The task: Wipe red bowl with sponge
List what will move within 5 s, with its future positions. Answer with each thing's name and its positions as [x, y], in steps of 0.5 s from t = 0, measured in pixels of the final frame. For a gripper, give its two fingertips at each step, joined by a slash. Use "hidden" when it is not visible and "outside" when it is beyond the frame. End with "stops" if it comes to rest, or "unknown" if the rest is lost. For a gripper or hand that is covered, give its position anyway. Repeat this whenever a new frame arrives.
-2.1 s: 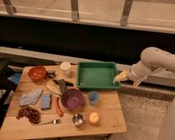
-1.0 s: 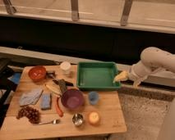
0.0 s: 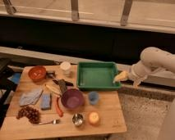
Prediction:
robot's right gripper: [118, 79]/[135, 85] [108, 80]/[126, 83] [86, 81]/[104, 80] [84, 81]/[101, 81] [76, 81]/[92, 80] [56, 82]/[73, 80] [53, 84]/[69, 81] [48, 89]/[64, 86] [43, 94]/[59, 91] [37, 97]/[53, 95] [37, 99]/[53, 96]

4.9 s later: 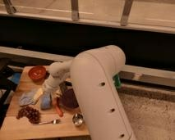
blue sponge: [46, 102] [46, 102] [45, 103] [44, 104] [43, 105] [42, 105] [41, 98] [45, 84] [44, 79] [43, 73] [39, 69]
long red pepper: [58, 107] [58, 107] [57, 109] [56, 111] [55, 113] stops
robot's right gripper: [36, 99]/[52, 96] [39, 97]/[56, 95] [39, 98]/[55, 96] [39, 99]/[55, 96] [44, 100]/[50, 99] [46, 99]/[47, 99] [45, 92]/[47, 92] [49, 80]/[50, 80] [50, 73]/[51, 73] [50, 71]/[51, 71] [44, 64]/[45, 64]

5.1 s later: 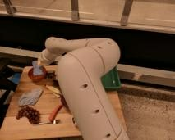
blue sponge: [37, 68] [32, 65] [31, 65] [33, 67] [35, 67] [35, 64] [31, 66] [35, 67] [33, 68] [32, 69] [36, 66]
robot's right gripper: [43, 64]/[44, 64] [37, 61]/[38, 61] [36, 60]/[37, 60] [38, 63]/[39, 63] [40, 63]/[41, 63] [40, 60]/[41, 60] [36, 62]/[37, 62] [40, 63]/[41, 63] [40, 60]/[41, 60] [36, 64]/[37, 64] [42, 62]/[43, 62]

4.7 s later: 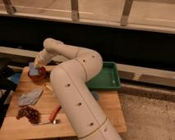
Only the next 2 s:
blue sponge: [34, 69] [37, 64] [31, 67] [36, 69] [34, 65]
robot's right gripper: [39, 65]/[40, 65] [42, 60]/[43, 60] [36, 62]/[37, 62] [40, 65]/[41, 65] [39, 60]/[40, 61]

